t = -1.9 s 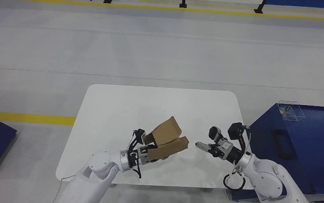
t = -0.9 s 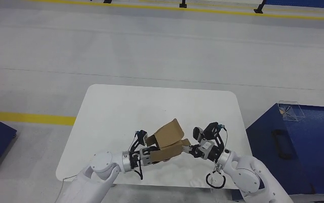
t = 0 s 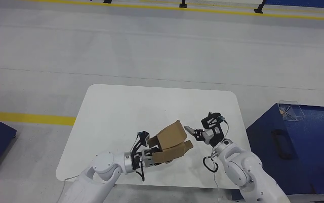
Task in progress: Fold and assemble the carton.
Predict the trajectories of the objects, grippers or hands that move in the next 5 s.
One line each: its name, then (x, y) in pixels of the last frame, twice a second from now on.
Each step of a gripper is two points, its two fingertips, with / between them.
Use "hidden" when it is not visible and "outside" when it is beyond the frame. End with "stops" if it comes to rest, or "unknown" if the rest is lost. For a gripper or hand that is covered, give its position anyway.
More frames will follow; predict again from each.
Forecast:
robot's left gripper: (174, 152)/(174, 152) (173, 152)/(173, 151) (174, 151)/(174, 151) (175, 152)/(175, 151) (173, 152)/(173, 152) (174, 153)/(174, 152) (176, 155)/(176, 155) (178, 157)/(178, 157) stops
robot's right gripper: (184, 128)/(209, 114) (177, 133)/(202, 117) (170, 139)/(195, 121) (169, 140)/(194, 121) (189, 135)/(210, 121) (182, 149)/(197, 134) (185, 146)/(198, 131) (185, 144)/(198, 129) (182, 146)/(195, 130) (187, 145)/(200, 132) (183, 146)/(195, 132)

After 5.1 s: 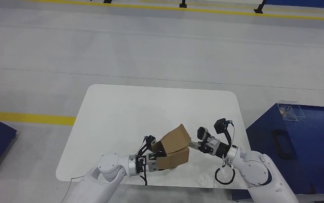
brown cardboard carton: (172, 150) (177, 151) (178, 151) (179, 140) (178, 143) (165, 148) (169, 151) stops
robot's left gripper: (179, 158)/(179, 158) (183, 160)/(183, 159) (184, 159)/(184, 159) (187, 150)/(187, 150) (187, 150)/(187, 150) (174, 155)/(174, 155) (190, 162)/(173, 147) (192, 160)/(173, 132) (185, 162)/(168, 135) (163, 168)/(160, 141) (143, 174)/(153, 146)
robot's right gripper: (186, 144)/(198, 131) (229, 122)/(245, 117) (232, 122)/(249, 117) (232, 122)/(249, 117) (232, 122)/(249, 117) (232, 122)/(249, 117) (232, 122)/(249, 117) (232, 122)/(249, 117) (232, 122)/(249, 117) (205, 132)/(225, 122) (179, 141)/(198, 129)

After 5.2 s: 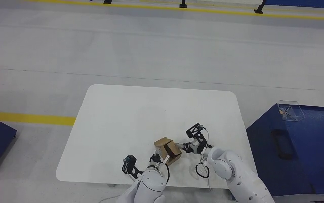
robot's left gripper: (148, 175)/(159, 148) (153, 173)/(165, 146) (156, 172)/(169, 146) (158, 167)/(169, 140) (154, 177)/(167, 151) (157, 174)/(170, 149) (162, 172)/(175, 146) (161, 169)/(173, 143) (161, 169)/(173, 142) (148, 161)/(161, 137) (148, 161)/(161, 137)
robot's right gripper: (175, 145)/(193, 131) (173, 144)/(192, 131) (186, 132)/(205, 122) (194, 129)/(213, 121) (195, 130)/(215, 122) (199, 129)/(218, 121) (205, 125)/(224, 119) (206, 124)/(225, 119) (206, 124)/(225, 119) (203, 142)/(221, 130) (184, 157)/(200, 140)

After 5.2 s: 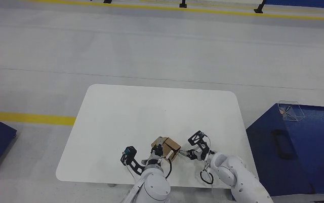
brown cardboard carton: (168, 149) (161, 144) stops
robot's left gripper: (148, 161)/(161, 137) (148, 161)/(161, 137) (148, 161)/(161, 137) (156, 158)/(161, 138) (155, 156)/(159, 139) (152, 160)/(148, 148) (155, 157)/(152, 146) (154, 154)/(152, 142) (155, 154)/(150, 141) (152, 151)/(145, 138) (145, 147)/(137, 137)
robot's right gripper: (179, 153)/(197, 137) (171, 140)/(191, 126) (172, 134)/(193, 122) (173, 130)/(196, 119) (172, 131)/(194, 119) (163, 139)/(184, 124) stops

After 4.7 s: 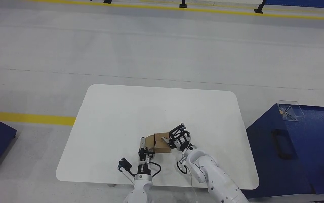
brown cardboard carton: (159, 143) (160, 143) (160, 143) (160, 142) (159, 142) (159, 142) (160, 141) (162, 140) (166, 139) stops
robot's left gripper: (150, 150)/(143, 138) (144, 145)/(135, 137) (149, 142)/(142, 138) (148, 148)/(141, 137) (147, 147)/(140, 134) (145, 140)/(136, 130) (149, 137)/(142, 128) (150, 142)/(145, 129) (168, 148)/(166, 135) (163, 147)/(159, 138) (159, 152)/(153, 147)
robot's right gripper: (161, 138)/(183, 124) (162, 139)/(183, 125) (162, 139)/(184, 125) (163, 139)/(185, 125) (163, 139)/(185, 126) (163, 139)/(185, 126) (163, 138)/(185, 125) (167, 133)/(190, 122) (184, 124)/(208, 118) (182, 134)/(205, 124) (173, 130)/(195, 120)

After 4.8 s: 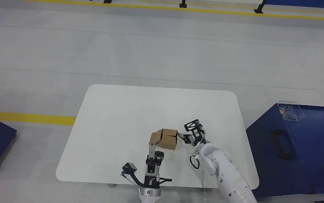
robot's left gripper: (158, 150)/(152, 145) (160, 152)/(154, 147) (160, 152)/(154, 148) (160, 151)/(157, 145) (161, 149)/(156, 141) (160, 146)/(153, 136) (157, 145)/(148, 134) (150, 141)/(140, 132) (148, 135)/(139, 130) (159, 134)/(153, 128) (163, 138)/(156, 134)
robot's right gripper: (177, 134)/(199, 124) (172, 125)/(195, 115) (167, 125)/(190, 114) (163, 130)/(186, 118) (164, 131)/(186, 118) (164, 130)/(187, 118) (165, 131)/(187, 118) (165, 131)/(187, 119) (166, 132)/(188, 119) (182, 124)/(206, 117) (174, 129)/(196, 119)

